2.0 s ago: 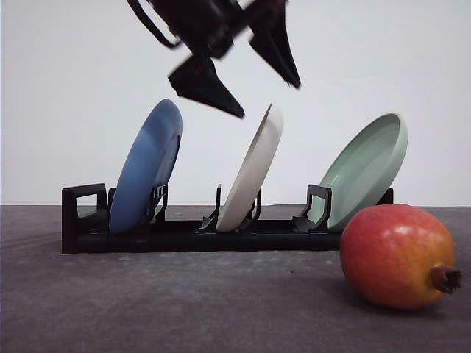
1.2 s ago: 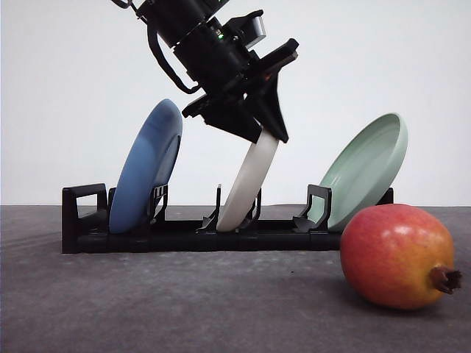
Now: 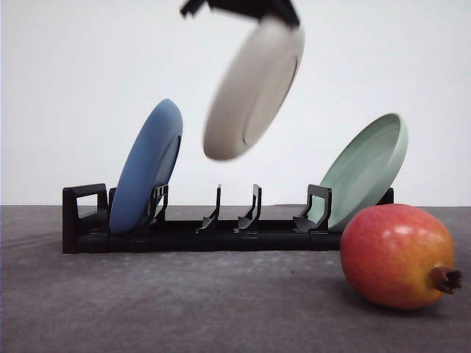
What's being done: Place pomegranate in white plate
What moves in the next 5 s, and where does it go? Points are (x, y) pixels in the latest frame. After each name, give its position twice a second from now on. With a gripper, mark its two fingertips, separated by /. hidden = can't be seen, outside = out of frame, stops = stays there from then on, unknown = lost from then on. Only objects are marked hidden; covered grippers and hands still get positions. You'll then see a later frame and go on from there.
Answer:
white plate: (254, 88) (213, 31) (159, 140) (145, 219) (151, 278) (151, 297) stops
red pomegranate: (398, 257) (398, 257) (398, 257) (398, 257) (398, 257) (398, 257) (398, 257) (399, 257) (400, 257) (350, 256) (267, 255)
robot's left gripper: (304, 47)/(304, 46) outside (257, 26)/(258, 26) (205, 202)/(205, 203) (232, 320)/(234, 321) (212, 288)/outside (135, 75)/(202, 56) outside outside outside outside
robot's right gripper: outside outside outside outside outside outside outside/(413, 35) (355, 157)/(415, 186) (346, 255)/(409, 275) (347, 253)/(388, 266) (154, 213)/(200, 226)

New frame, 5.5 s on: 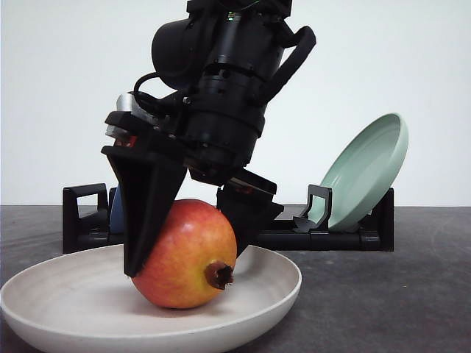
robot's right gripper: (115, 282)/(193, 289) (136, 167)/(206, 194) outside outside outside stops

